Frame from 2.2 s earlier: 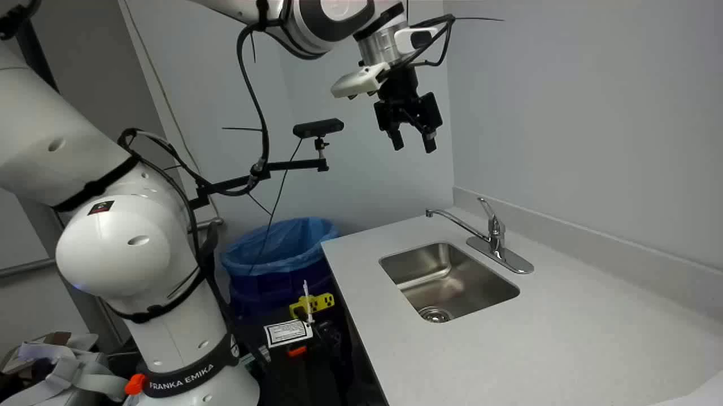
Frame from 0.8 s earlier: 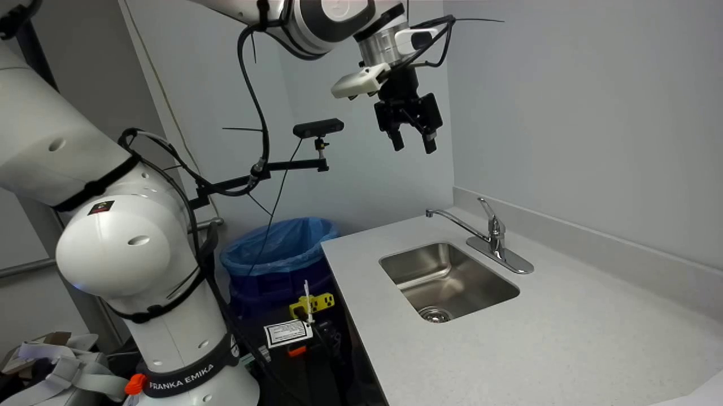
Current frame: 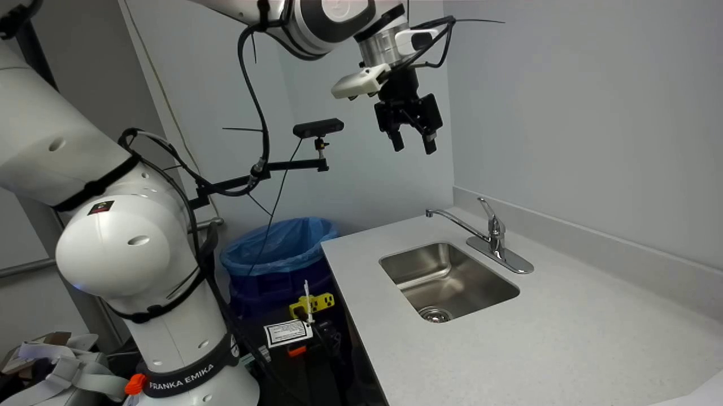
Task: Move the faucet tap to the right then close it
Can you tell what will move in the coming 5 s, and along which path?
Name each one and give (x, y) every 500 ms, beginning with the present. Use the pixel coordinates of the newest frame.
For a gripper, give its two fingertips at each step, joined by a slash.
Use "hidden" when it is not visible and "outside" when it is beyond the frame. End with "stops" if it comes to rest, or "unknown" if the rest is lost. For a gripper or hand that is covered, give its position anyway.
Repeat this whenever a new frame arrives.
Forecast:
gripper: (431, 152)/(402, 150) (439, 170)/(410, 166) (452, 183)/(423, 177) (450, 180)/(423, 175) (450, 181)/(423, 176) (451, 188)/(424, 182) (462, 201)/(437, 193) (461, 194)/(437, 187) (452, 191)/(429, 183) (452, 192)/(429, 184) (453, 196)/(433, 189)

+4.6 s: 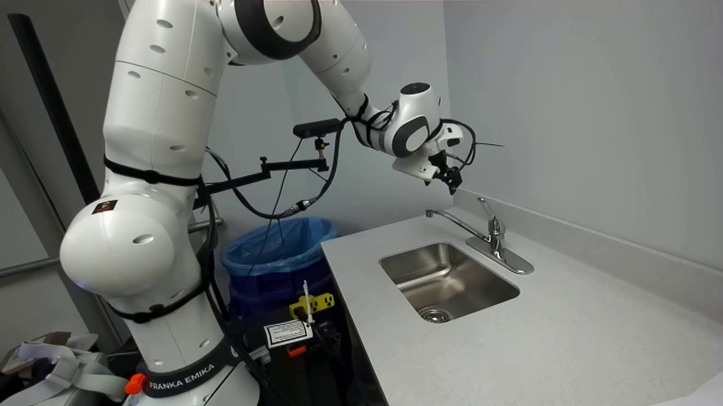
gripper: (452, 192)/(429, 184) (452, 197)/(435, 190) (448, 199)/(444, 198) (444, 202)/(443, 202) (443, 202)/(443, 202) (439, 207)/(438, 207) (438, 207)/(438, 207) (436, 207)/(435, 207) (442, 206)/(442, 206) (442, 205)/(442, 205) (434, 209)/(434, 209)

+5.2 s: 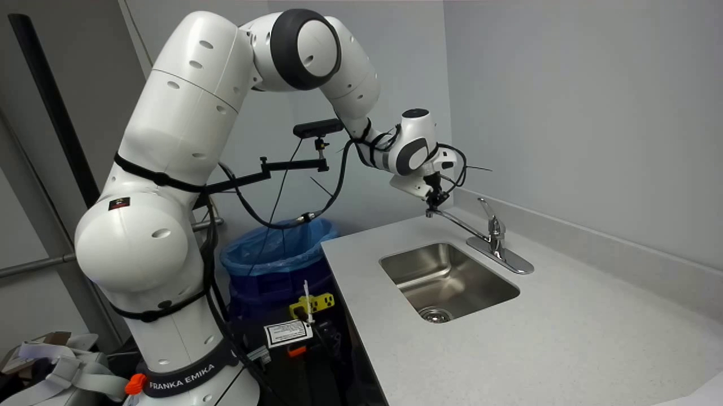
gripper: (434, 210)/(434, 210) (435, 212)/(435, 211) (432, 216)/(432, 216) (435, 221)/(434, 221) (442, 226)/(441, 226) (445, 227)/(445, 227) (448, 224)/(448, 224) (478, 207)/(478, 207) (489, 198)/(489, 198) stops

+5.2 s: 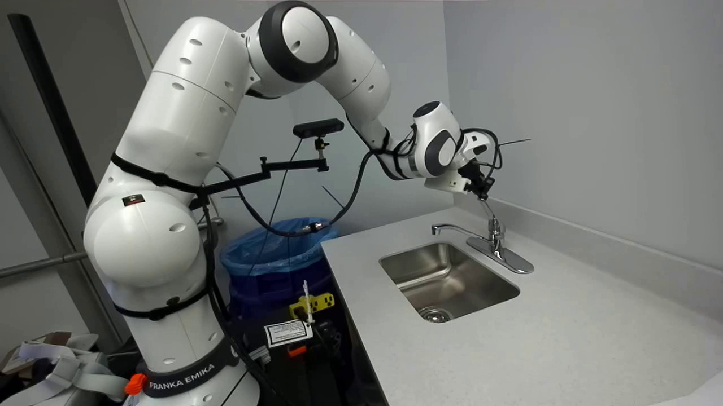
gripper: (484, 199)/(484, 199) (483, 200)/(483, 200) (475, 206)/(475, 206) (465, 214)/(465, 214) (464, 212)/(464, 212) (457, 191)/(457, 191) (449, 171)/(449, 171) (445, 164)/(445, 164) (429, 161)/(428, 161) (430, 160)/(426, 159) (439, 161)/(422, 159)

